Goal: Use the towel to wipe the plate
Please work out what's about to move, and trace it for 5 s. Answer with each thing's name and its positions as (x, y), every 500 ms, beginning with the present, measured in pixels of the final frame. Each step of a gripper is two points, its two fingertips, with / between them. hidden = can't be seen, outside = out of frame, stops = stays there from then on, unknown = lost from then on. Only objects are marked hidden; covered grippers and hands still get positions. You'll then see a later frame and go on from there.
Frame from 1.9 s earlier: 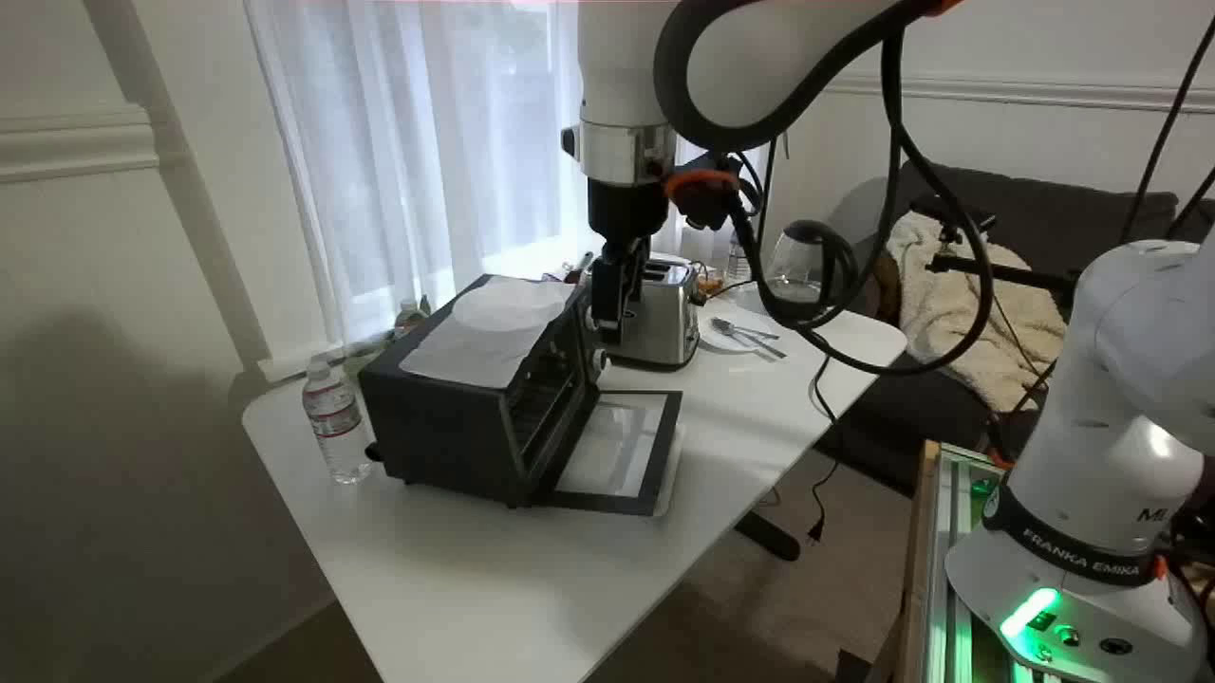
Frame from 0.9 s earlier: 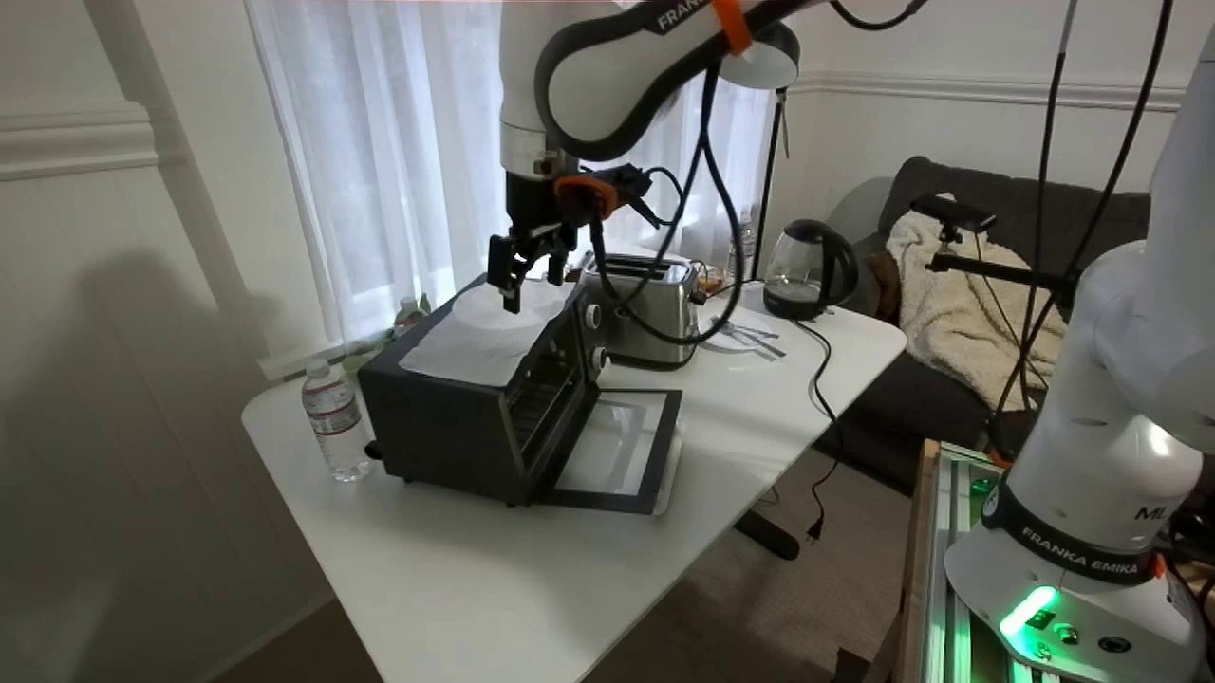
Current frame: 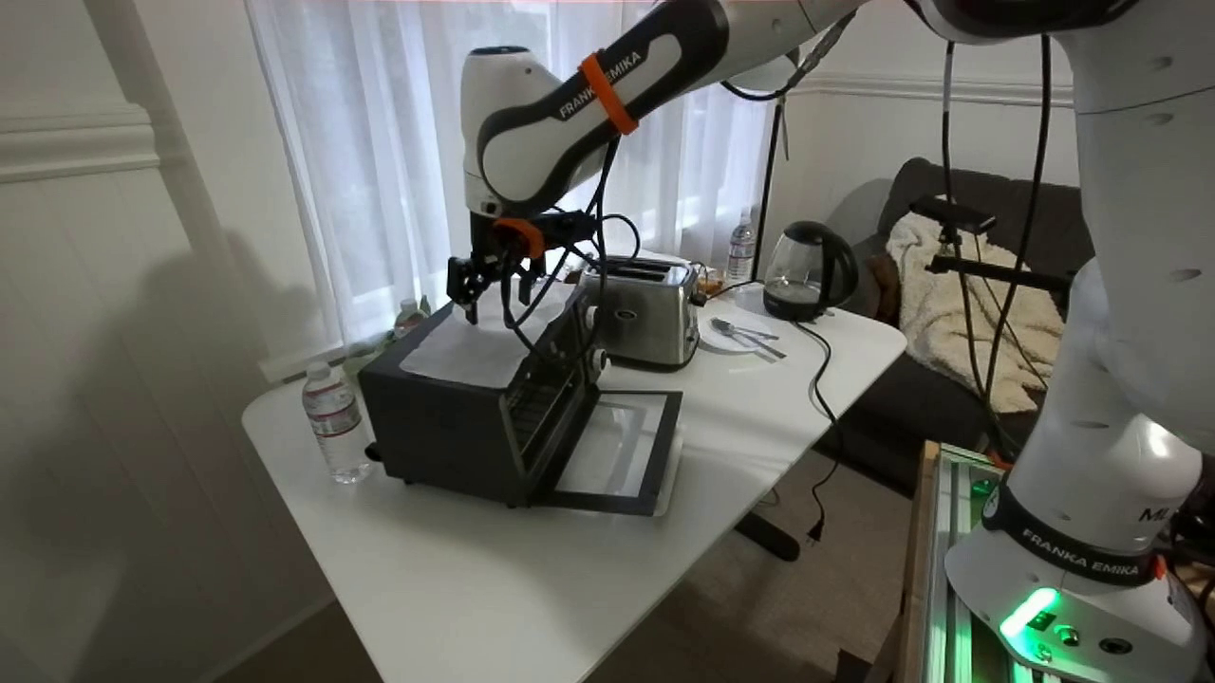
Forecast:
white paper towel: (488, 330) (487, 324) (487, 318) (487, 313) (495, 313) (518, 309) (516, 310) (497, 313) (479, 316) (467, 322) (477, 330)
gripper: (522, 302)/(474, 319) (520, 304)/(470, 319) (524, 308)/(480, 320) (514, 309)/(489, 316) (507, 314)/(506, 314) (533, 315)/(532, 315) (544, 308)/(543, 309) (517, 305)/(516, 305) (499, 310)/(498, 310) (484, 319)/(484, 320) (486, 333)/(485, 333)

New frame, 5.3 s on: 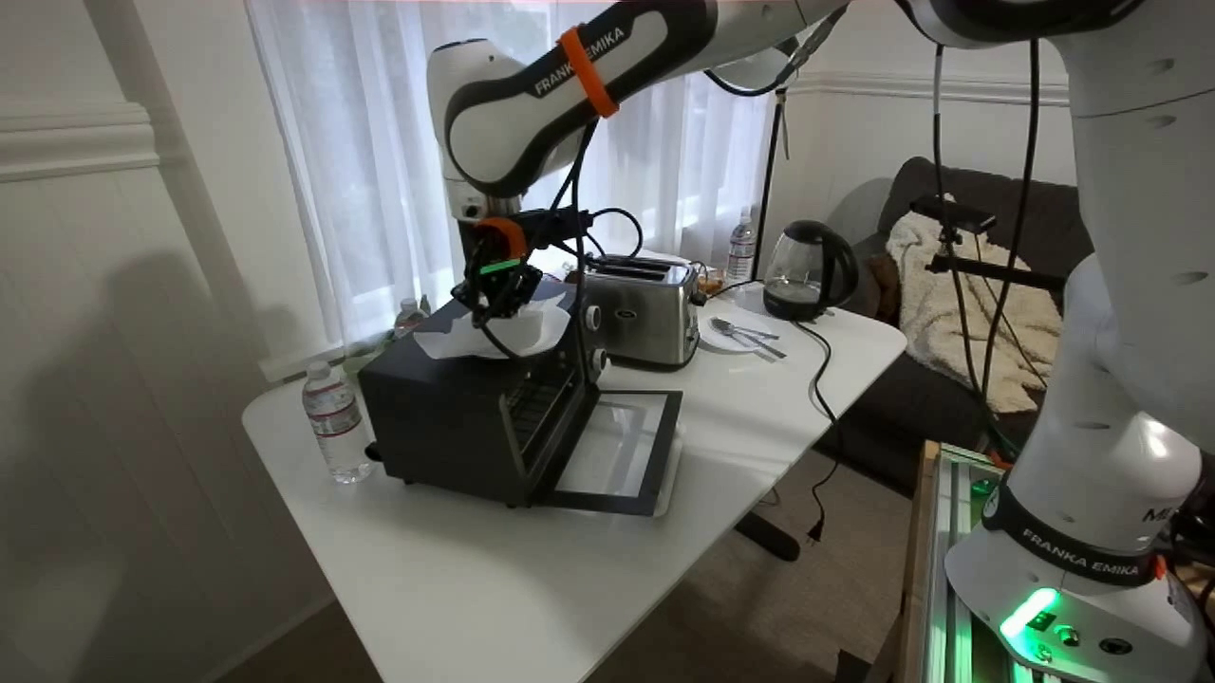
white paper towel: (488, 334) (509, 329) (502, 321) (484, 312) (475, 309) (478, 311) (496, 314) (514, 311) (519, 306) (504, 306) (477, 311)
white plate: (511, 330) (528, 325) (523, 317) (507, 309) stops
gripper: (508, 336)/(507, 336) (530, 332)/(529, 333) (521, 322)/(521, 322) (498, 312)/(497, 313) (491, 309)/(491, 310) (494, 313)/(493, 313) (516, 326)/(516, 326) (531, 318)/(530, 318) (537, 309)/(536, 309) (515, 307)/(514, 307) (497, 312)/(496, 312)

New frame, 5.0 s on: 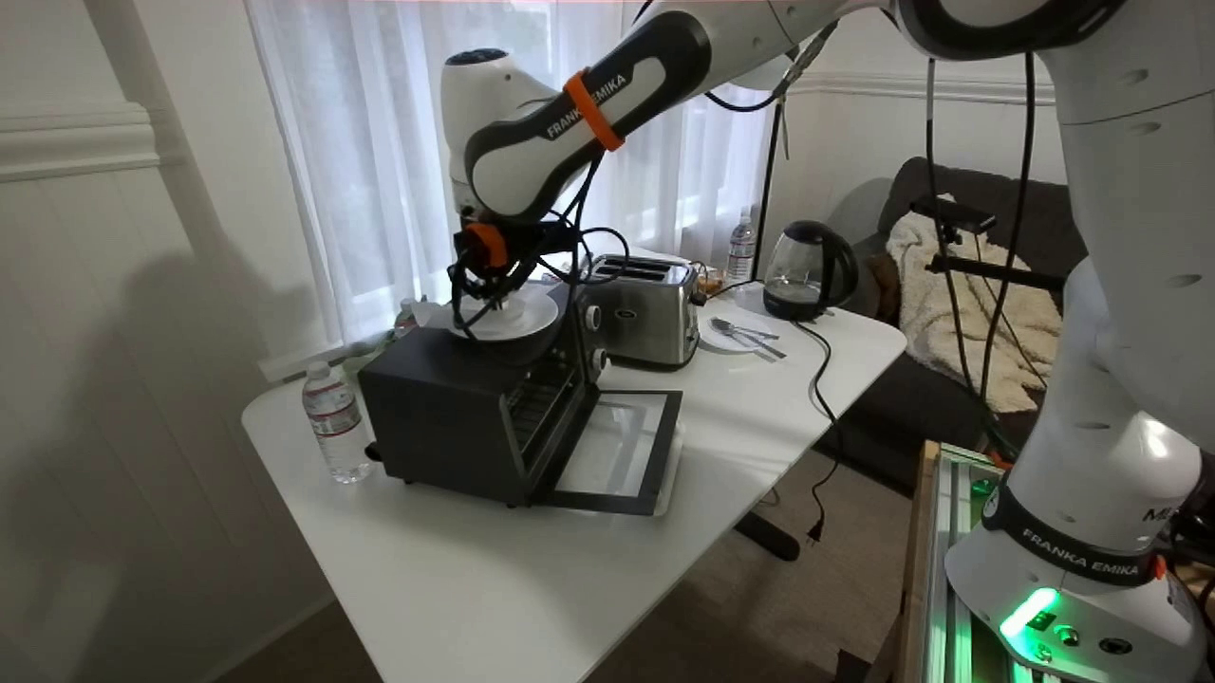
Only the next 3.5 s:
white paper towel: (477, 311) (482, 318) (484, 314) (486, 309) (488, 304) (488, 302) (494, 304) (501, 304)
gripper: (497, 312)/(496, 312) (501, 321)/(500, 321) (507, 324)/(507, 324) (507, 318)/(506, 318) (502, 307)/(502, 307) (500, 298)/(499, 298) (522, 294)/(502, 298) (540, 282)/(492, 292)

